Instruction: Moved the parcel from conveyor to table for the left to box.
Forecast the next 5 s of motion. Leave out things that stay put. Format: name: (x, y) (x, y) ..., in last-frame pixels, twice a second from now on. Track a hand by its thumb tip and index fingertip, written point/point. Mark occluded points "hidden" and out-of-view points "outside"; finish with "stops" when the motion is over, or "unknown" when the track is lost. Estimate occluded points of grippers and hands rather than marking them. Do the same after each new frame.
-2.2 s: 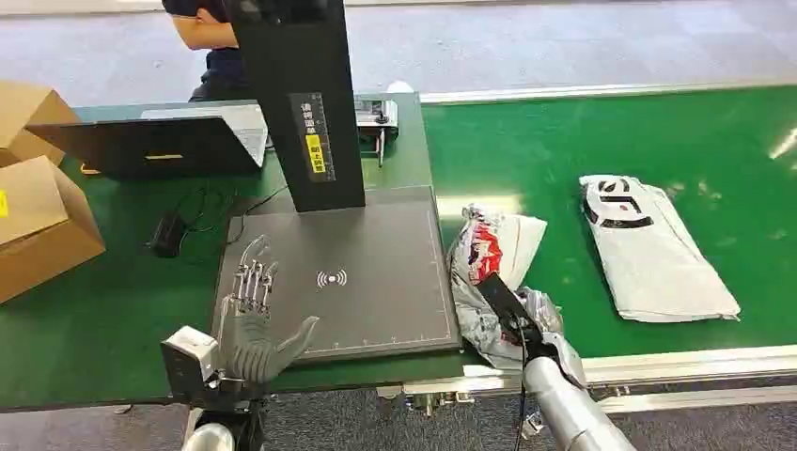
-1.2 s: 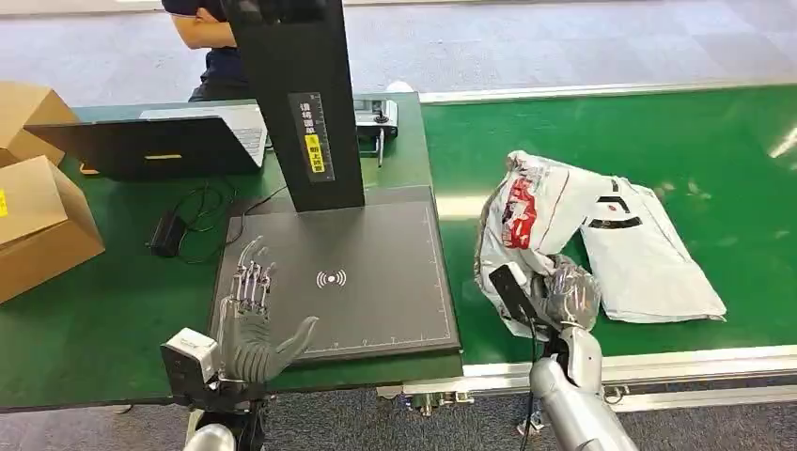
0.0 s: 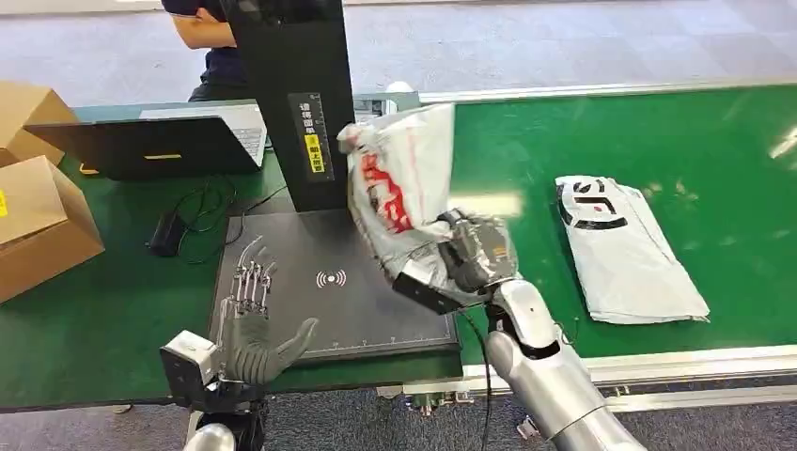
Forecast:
white parcel with red print: (408, 199) (363, 271) (342, 321) (334, 294) (326, 266) (334, 255) (365, 270) (381, 269) (389, 268) stops
white parcel with black print: (629, 253) (622, 253) (614, 253) (608, 253) (602, 254) (596, 254) (589, 253) (583, 253) (577, 253) (571, 253) (565, 253)
left robot hand: (315, 320)/(261, 237) (320, 320)/(269, 235) (325, 319)/(276, 232) (327, 306)/(278, 226) (329, 294)/(279, 220) (337, 295)/(289, 224) (355, 316)/(311, 240) (366, 324)/(326, 235) (373, 328)/(338, 233) (367, 333)/(330, 240) (349, 334)/(306, 246)
right robot hand: (430, 242)/(445, 216) (389, 291)/(393, 267) (364, 331)/(364, 309) (349, 309)/(347, 282) (335, 286)/(330, 255) (340, 280)/(337, 247) (374, 297)/(380, 268) (395, 278)/(429, 222) (414, 254)/(460, 189) (446, 230)/(479, 186) (444, 248)/(474, 208)

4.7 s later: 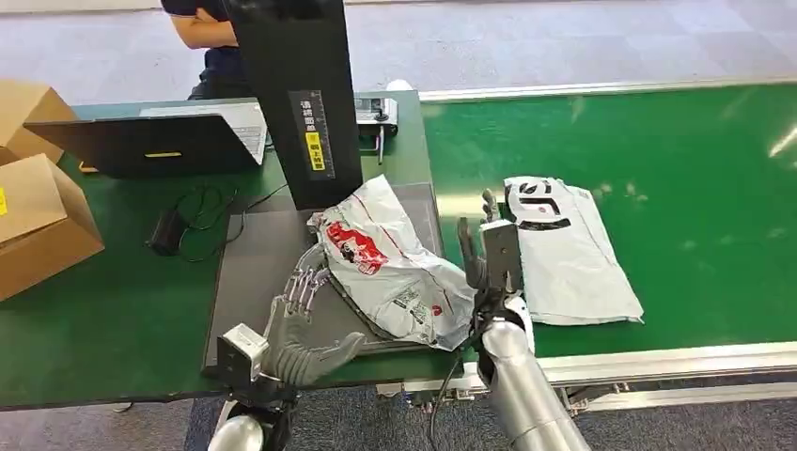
white parcel with black print: (569, 253) (563, 253) (557, 253) (550, 253) (543, 253) (537, 253) (531, 253) (524, 253) (518, 253) (512, 253) (506, 254)
left robot hand: (362, 336)/(321, 244) (340, 333)/(295, 248) (333, 333)/(281, 248) (312, 298)/(267, 218) (288, 269)/(261, 196) (269, 262)/(295, 201) (317, 247)/(351, 197) (355, 236)/(391, 180) (352, 230)/(387, 187) (357, 258)/(397, 224) (365, 268)/(398, 238)
right robot hand: (463, 221)/(487, 192) (431, 267)/(466, 218) (430, 313)/(467, 243) (432, 331)/(470, 255) (436, 344)/(475, 265) (442, 340)/(482, 261) (425, 333)/(464, 253) (421, 334)/(460, 254) (419, 339)/(458, 259) (421, 334)/(457, 255) (419, 331)/(456, 253)

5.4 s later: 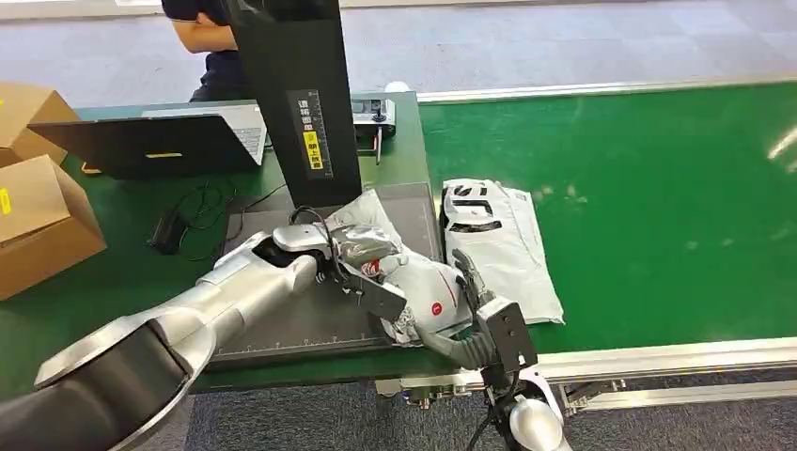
white parcel with red print: (396, 269) (387, 253) (345, 234) (256, 221) (116, 214) (51, 216) (52, 216) (59, 230) (68, 252) stops
left robot hand: (371, 277)/(398, 250) (368, 269)/(389, 242) (324, 259)/(342, 227) (246, 254)/(258, 215) (106, 262)/(98, 225) (40, 267)/(13, 227) (53, 252)/(13, 223) (85, 247)/(39, 192) (139, 259)/(92, 157) (237, 282)/(196, 201) (315, 300)/(279, 235)
right robot hand: (417, 328)/(456, 252) (425, 326)/(466, 253) (440, 327)/(483, 255) (455, 325)/(501, 253) (468, 319)/(518, 246) (468, 318)/(518, 243) (458, 320)/(506, 241) (454, 321)/(503, 242) (446, 321)/(494, 241) (404, 310)/(442, 230) (371, 301)/(400, 222)

